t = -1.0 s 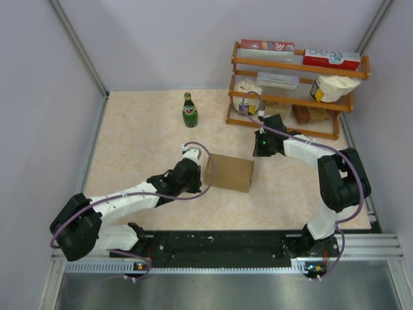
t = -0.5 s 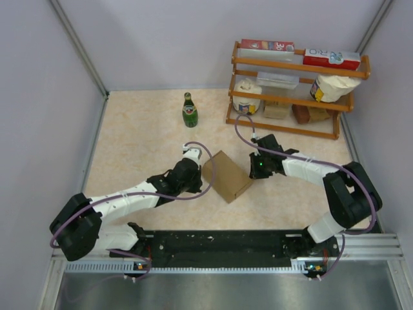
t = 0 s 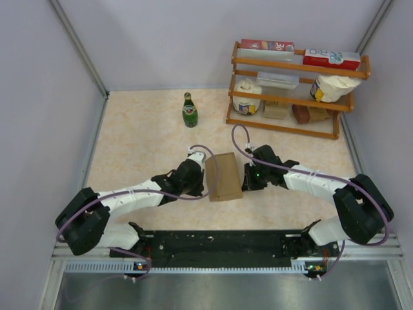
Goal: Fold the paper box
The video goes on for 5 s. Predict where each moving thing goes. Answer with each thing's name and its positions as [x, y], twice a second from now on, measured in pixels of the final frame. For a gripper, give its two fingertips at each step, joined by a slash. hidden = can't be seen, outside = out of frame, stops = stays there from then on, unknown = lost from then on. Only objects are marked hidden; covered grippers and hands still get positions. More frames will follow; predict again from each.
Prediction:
robot's left gripper: [203, 188]/[203, 188] [206, 198]/[206, 198] [212, 199]/[212, 199] [210, 200]/[210, 200] [194, 183]/[194, 183] [203, 169]/[203, 169] [211, 165]/[211, 165] [214, 165]/[214, 165] [206, 174]/[206, 174] [204, 194]/[204, 194] [213, 202]/[213, 202]
robot's right gripper: [242, 189]/[243, 189] [241, 189]/[242, 189] [237, 193]/[238, 193] [241, 194]/[242, 194] [251, 173]/[252, 173] [245, 167]/[246, 167] [239, 167]/[239, 167] [236, 168]/[236, 168] [242, 168]/[242, 168] [251, 188]/[251, 188] [246, 197]/[246, 197]

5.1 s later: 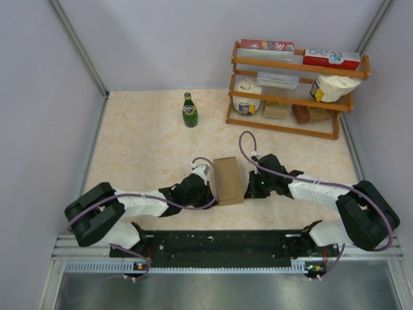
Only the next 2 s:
robot's left gripper: [217, 203]/[217, 203] [221, 204]/[221, 204] [198, 206]/[206, 206] [180, 187]/[200, 187] [166, 175]/[187, 174]
robot's right gripper: [245, 197]/[245, 197] [244, 198]/[244, 198] [252, 191]/[259, 191] [262, 171]/[280, 173] [263, 170]/[281, 172]

